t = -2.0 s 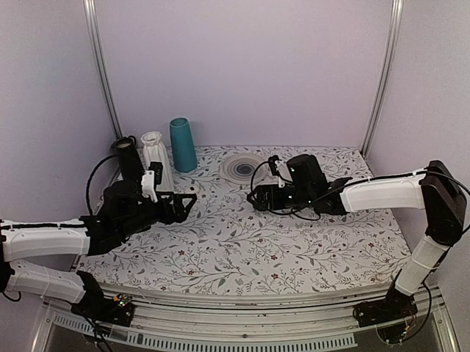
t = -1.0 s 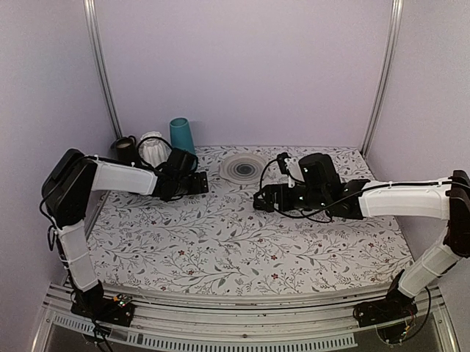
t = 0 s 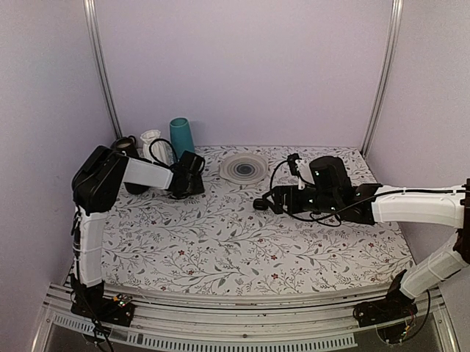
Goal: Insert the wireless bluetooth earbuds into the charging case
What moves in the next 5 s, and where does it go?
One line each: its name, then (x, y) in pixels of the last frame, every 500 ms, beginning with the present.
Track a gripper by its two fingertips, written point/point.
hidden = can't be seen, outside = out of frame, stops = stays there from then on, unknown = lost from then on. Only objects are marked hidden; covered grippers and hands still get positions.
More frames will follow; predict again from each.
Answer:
robot's left gripper: (186, 189)/(198, 186) (190, 199)/(204, 198) (199, 203)/(209, 204) (198, 200)/(208, 202) (194, 207)/(211, 209) (189, 213)/(209, 211) (180, 218)/(202, 213) (167, 225)/(188, 219) (175, 214)/(196, 208) (175, 215)/(193, 211) (177, 214)/(191, 213)
robot's right gripper: (263, 198)/(287, 195) (261, 201)/(285, 199) (258, 204)/(281, 204) (255, 208)/(278, 208) (254, 208)/(277, 209) (255, 208)/(278, 208) (257, 206)/(279, 207) (257, 208)/(279, 208) (257, 207)/(279, 207) (261, 205)/(283, 204) (262, 207)/(284, 206)

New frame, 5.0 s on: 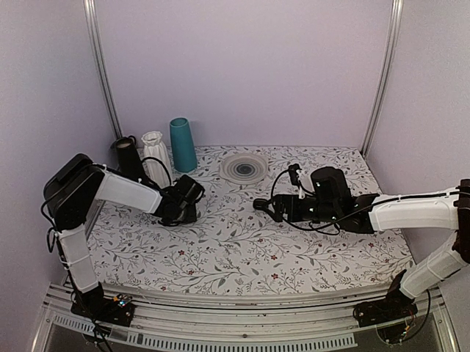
white charging case: hidden hidden hidden (239, 190) (252, 196) (253, 197) (254, 197) (257, 198) (259, 191) (259, 193) (254, 199)
robot's left gripper: (177, 214)/(191, 213) (188, 209)/(203, 210) (210, 192)/(225, 199) (239, 182)/(252, 195) (253, 187)/(265, 202) (256, 186)/(268, 202) (256, 188)/(268, 203) (253, 184)/(274, 209) (246, 188)/(263, 210) (248, 198)/(252, 213) (252, 205)/(252, 212)
robot's right gripper: (262, 207)/(284, 206) (261, 207)/(282, 207) (253, 202)/(272, 204) (255, 187)/(269, 193) (256, 186)/(265, 190) (254, 193)/(262, 196) (257, 196)/(259, 198) (257, 194)/(259, 195) (263, 187)/(265, 187) (261, 192)/(263, 191) (257, 199)/(259, 197)

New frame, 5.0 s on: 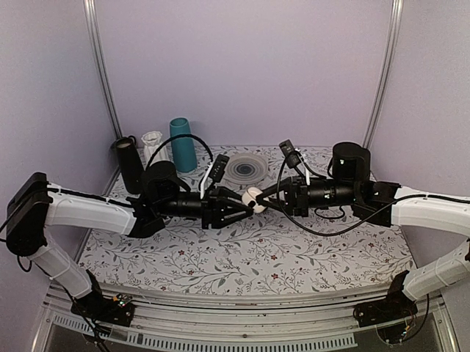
white charging case: (254, 199) (254, 199) (252, 205) (252, 204) (251, 201) (246, 198) (236, 193) (206, 181) (181, 175) (171, 178) (172, 180)
robot's left gripper: (252, 205)/(252, 212) (251, 203)/(250, 209) (251, 203)/(249, 212) (250, 205)/(249, 209) (249, 203)/(248, 207) (245, 202)/(244, 206) (234, 195)/(235, 199) (204, 185)/(206, 188) (177, 178)/(180, 180) (170, 182)/(173, 184) (169, 183)/(172, 185)
robot's right gripper: (257, 200)/(258, 197) (257, 200)/(257, 197) (255, 204)/(256, 202) (254, 204)/(255, 202) (257, 191)/(262, 185) (257, 189)/(264, 183) (257, 188)/(265, 182) (252, 192)/(263, 189) (235, 212)/(247, 211) (228, 218)/(239, 218) (233, 210)/(240, 212)

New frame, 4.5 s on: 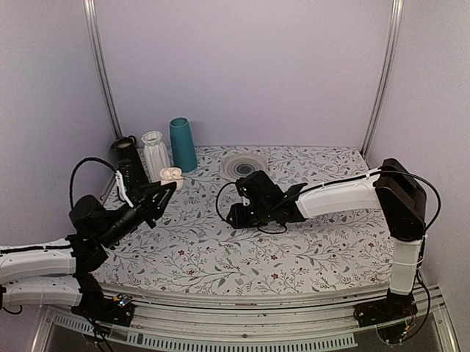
white charging case: (171, 178) (172, 180) (173, 181) (173, 182) (173, 182) (173, 182) (174, 182) (174, 183) (174, 183) (178, 185) (184, 189)
robot's left gripper: (171, 182)/(174, 184) (169, 183)/(172, 185) (171, 185)/(174, 188) (172, 186)/(174, 188) (171, 185)/(174, 188) (172, 186)/(174, 188) (173, 187)/(175, 189) (173, 187)/(176, 190) (173, 187)/(175, 189) (174, 186)/(177, 188) (182, 194)/(184, 196)
robot's right gripper: (228, 219)/(239, 219) (232, 210)/(239, 212) (236, 214)/(242, 217) (238, 213)/(243, 216) (235, 210)/(241, 213) (233, 210)/(239, 212) (230, 212)/(236, 213) (229, 211)/(235, 212) (228, 212)/(234, 212) (230, 212)/(233, 212) (244, 216)/(247, 215)

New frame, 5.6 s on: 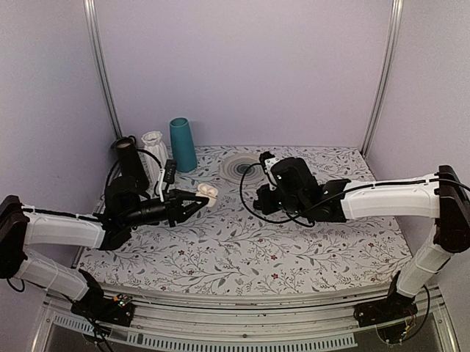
white charging case: (206, 195) (223, 196) (230, 197) (234, 197) (236, 198) (236, 199) (235, 199) (233, 199) (228, 196) (224, 190) (222, 186)
white earbud: hidden hidden hidden (243, 193) (241, 195) (240, 196) (239, 197) (238, 197) hidden hidden (226, 183)
robot's left gripper: (204, 198)/(206, 200) (221, 198)/(222, 200) (228, 198)/(228, 200) (231, 200)/(231, 202) (233, 202)/(233, 204) (233, 202)/(233, 204) (233, 202)/(233, 204) (232, 200)/(232, 202) (227, 200)/(227, 203) (225, 194)/(224, 197) (221, 189)/(220, 193)
robot's right gripper: (259, 192)/(262, 191) (255, 188)/(259, 186) (249, 192)/(252, 189) (246, 191)/(250, 188) (242, 193)/(246, 190) (241, 194)/(245, 191) (240, 198)/(243, 194) (235, 196)/(240, 192) (228, 194)/(236, 188) (217, 191)/(227, 184) (229, 169)/(243, 162)

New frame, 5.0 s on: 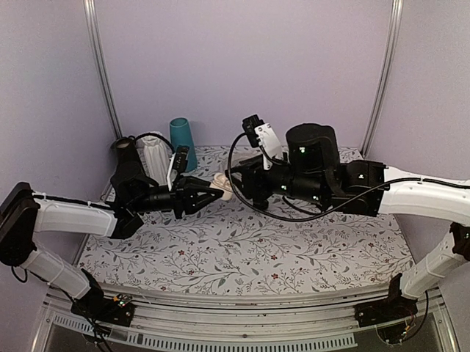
white charging case: (222, 186) (218, 186) (214, 185) (211, 181) stops
white earbud: (226, 183) (223, 182) (219, 180) (217, 177) stops
robot's left gripper: (221, 190)/(221, 193) (218, 189)/(219, 194) (212, 187)/(213, 194) (210, 185)/(212, 191) stops
robot's right gripper: (227, 172)/(241, 165) (238, 157)/(251, 154) (228, 170)/(239, 168) (224, 175)/(236, 172) (223, 177)/(234, 174) (222, 177)/(235, 174) (221, 173)/(235, 170) (221, 163)/(231, 162) (217, 168)/(228, 167) (213, 173)/(224, 172) (213, 173)/(219, 173)

